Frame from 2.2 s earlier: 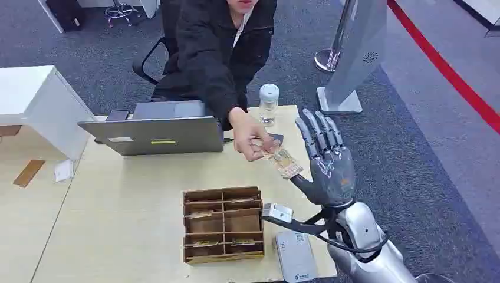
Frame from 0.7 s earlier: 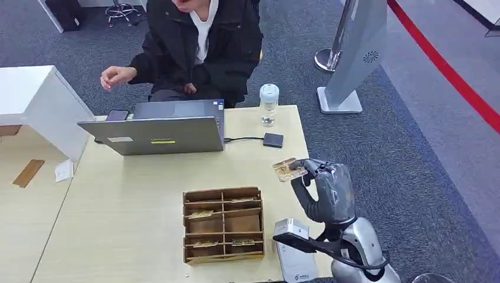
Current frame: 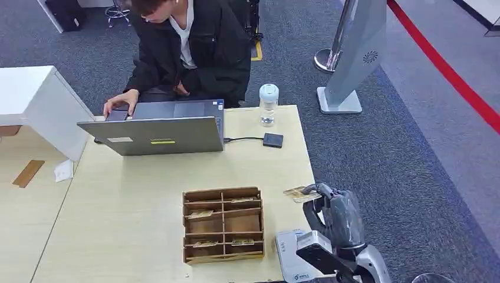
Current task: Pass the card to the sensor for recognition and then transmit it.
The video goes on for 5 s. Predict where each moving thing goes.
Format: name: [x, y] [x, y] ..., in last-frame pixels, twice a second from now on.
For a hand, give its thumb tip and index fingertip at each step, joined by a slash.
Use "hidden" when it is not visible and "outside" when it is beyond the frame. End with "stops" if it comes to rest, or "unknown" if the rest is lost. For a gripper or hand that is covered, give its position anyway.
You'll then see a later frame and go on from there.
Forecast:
gold patterned card: [302, 194] [306, 206] [298, 223] [295, 238] [298, 247] [298, 257] [294, 263] [294, 263] [295, 263] [297, 263] [300, 261]
five-fingered robot hand: [308, 199]/[302, 191] [311, 213]/[307, 204] [305, 227]/[300, 220] [302, 241]/[297, 234] [305, 250]/[300, 243] [304, 260]/[299, 253] [301, 265]/[295, 258] [301, 265]/[295, 259] [302, 266]/[297, 259] [303, 265]/[298, 259] [306, 264]/[301, 258]
human hand on the left: [130, 114]/[105, 118] [132, 113]/[107, 118] [131, 114]/[114, 119] [132, 113]/[119, 115] [132, 111]/[114, 113] [120, 110]/[114, 115] [116, 108]/[112, 115] [118, 108]/[112, 115] [119, 107]/[113, 114] [118, 108]/[111, 116] [121, 109]/[117, 117]

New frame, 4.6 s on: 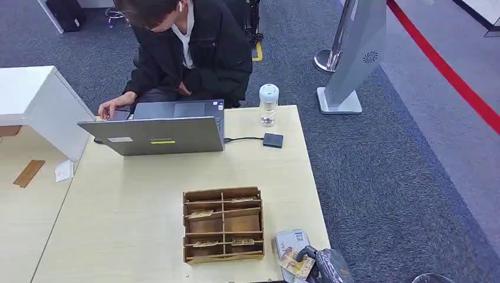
gold patterned card: [297, 263] [301, 261] [305, 259] [307, 256] [308, 252] [310, 248] [309, 238] [305, 225] [302, 213] [300, 201] [296, 188]
five-fingered robot hand: [303, 265]/[298, 259] [307, 263]/[302, 257] [311, 261]/[305, 255] [313, 258]/[308, 251] [314, 254]/[309, 247] [315, 249]/[310, 242] [315, 240]/[309, 232] [312, 227]/[305, 220] [309, 216]/[303, 208] [306, 204]/[300, 196] [303, 192]/[297, 183]
human hand on the right: [179, 88]/[184, 95] [180, 87]/[184, 94] [182, 92]/[187, 98] [181, 93]/[186, 98] [179, 90]/[182, 96] [176, 88]/[179, 93] [185, 76]/[190, 83] [202, 73]/[202, 94] [228, 98]/[213, 118] [254, 127]/[234, 138] [268, 147]/[261, 160]

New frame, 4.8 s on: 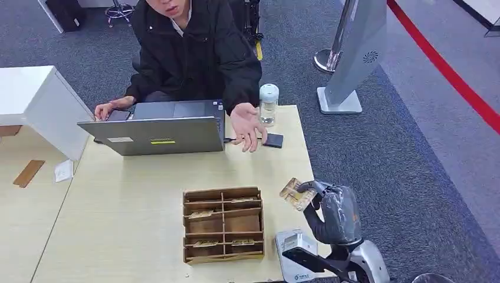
gold patterned card: [298, 194] [294, 180] [290, 168] [280, 156] [252, 91] [212, 45] [243, 76] [278, 93] [250, 91] [200, 71] [173, 68]
clear water bottle with pale blue lid: [269, 105] [269, 105] [269, 105] [269, 105] [269, 105] [269, 105] [269, 105] [269, 105] [239, 89] [191, 63] [165, 59]
five-fingered robot hand: [305, 197]/[298, 188] [301, 183]/[295, 174] [296, 172]/[290, 162] [286, 169]/[288, 151] [272, 179]/[294, 135] [268, 187]/[296, 134] [264, 204]/[291, 149] [263, 213]/[285, 160] [258, 217]/[271, 165] [252, 220]/[252, 170] [248, 223]/[244, 173]
human hand on the left: [113, 110]/[104, 119] [112, 110]/[102, 118] [112, 110]/[102, 118] [112, 110]/[102, 118] [113, 109]/[103, 116] [139, 96]/[128, 104] [164, 85]/[153, 95] [164, 87]/[155, 97] [168, 71]/[159, 86] [173, 43]/[165, 65] [163, 44]/[154, 56]
human hand on the right: [264, 138]/[253, 151] [275, 159]/[272, 173] [280, 169]/[279, 183] [273, 156]/[269, 165] [247, 85]/[241, 90] [209, 46]/[205, 54] [233, 81]/[242, 85] [256, 99]/[278, 103] [232, 94]/[250, 102] [195, 67]/[201, 80] [166, 61]/[162, 73]

